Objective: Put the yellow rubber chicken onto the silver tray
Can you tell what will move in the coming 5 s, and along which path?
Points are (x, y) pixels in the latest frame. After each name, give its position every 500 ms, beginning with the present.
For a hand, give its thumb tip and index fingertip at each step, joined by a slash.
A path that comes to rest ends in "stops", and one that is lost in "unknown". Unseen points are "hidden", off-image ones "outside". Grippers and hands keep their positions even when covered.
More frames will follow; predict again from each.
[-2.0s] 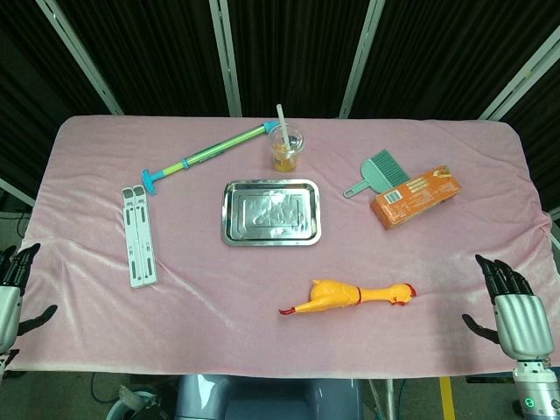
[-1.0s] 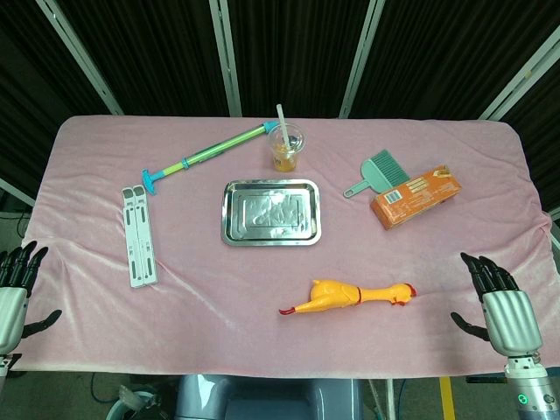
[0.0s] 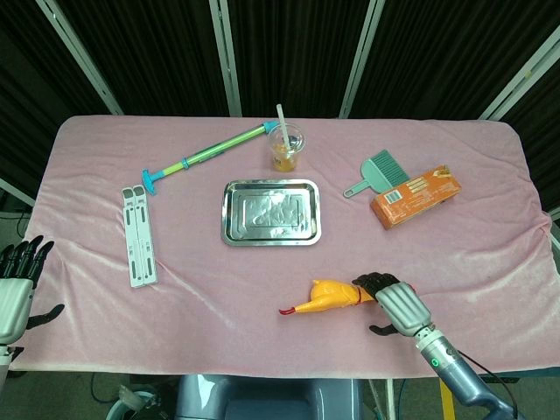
yellow rubber chicken: (347, 296) (347, 296) (347, 295) (341, 290) (335, 291) (311, 283) (295, 269) stops
left robot hand: (63, 304)/(53, 241) (61, 306)/(51, 243) (61, 308)/(51, 245) (66, 308)/(53, 244) (114, 293)/(109, 228) (193, 291)/(207, 225) (242, 295)/(264, 229) (264, 289)/(282, 233) (267, 283)/(281, 243) (268, 278)/(279, 246) (269, 277)/(279, 241)
right robot hand: (370, 327)/(353, 282) (369, 311)/(357, 281) (367, 300)/(361, 286) (365, 298)/(361, 284) (358, 301)/(354, 287) (337, 292)/(333, 278) (322, 277)/(317, 263) stops

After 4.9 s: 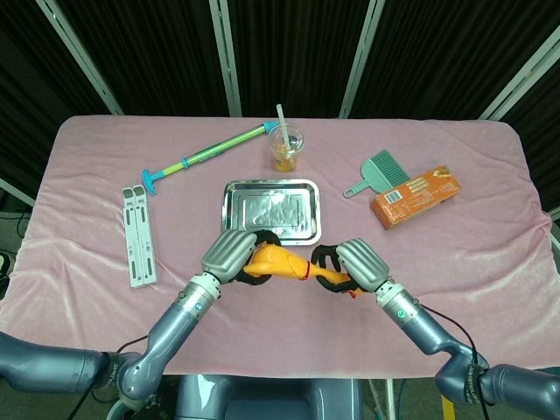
yellow rubber chicken: (291, 267) (296, 269) (296, 270) (296, 268) (295, 268) (294, 269) (292, 270) (291, 269) (291, 271) (298, 268) (299, 248)
left robot hand: (270, 276)/(280, 245) (264, 283)/(277, 226) (267, 279)/(277, 246) (269, 275)/(278, 244) (269, 275)/(276, 245) (269, 280)/(280, 236) (272, 279)/(279, 247) (274, 275)/(278, 247) (271, 280)/(280, 236) (265, 279)/(275, 217) (230, 274)/(233, 204)
right robot hand: (317, 276)/(312, 263) (321, 276)/(317, 263) (322, 277)/(318, 263) (321, 277)/(318, 264) (319, 277)/(316, 263) (319, 277)/(316, 263) (317, 277)/(314, 265) (315, 278)/(312, 265) (315, 279)/(312, 266) (323, 277)/(320, 264) (324, 257)/(322, 244)

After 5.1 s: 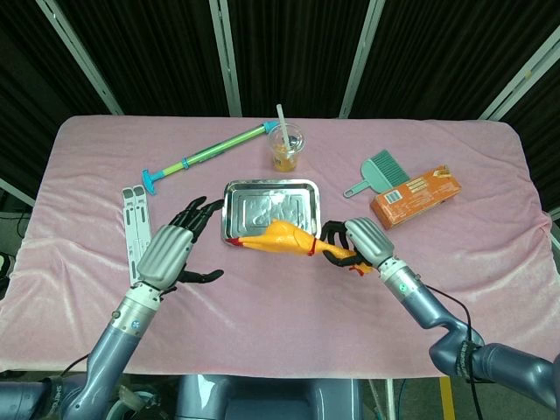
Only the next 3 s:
yellow rubber chicken: (299, 243) (277, 224) (278, 213) (279, 212) (284, 210) stops
left robot hand: (222, 272)/(223, 202) (178, 286)/(172, 220) (174, 285)/(166, 221) (172, 284)/(164, 221) (172, 283)/(164, 220) (125, 269)/(109, 206) (81, 290)/(61, 228)
right robot hand: (324, 252)/(322, 240) (301, 231)/(298, 220) (300, 222)/(298, 209) (301, 220)/(300, 207) (302, 228)/(297, 178) (333, 208)/(333, 186) (416, 248)/(416, 219)

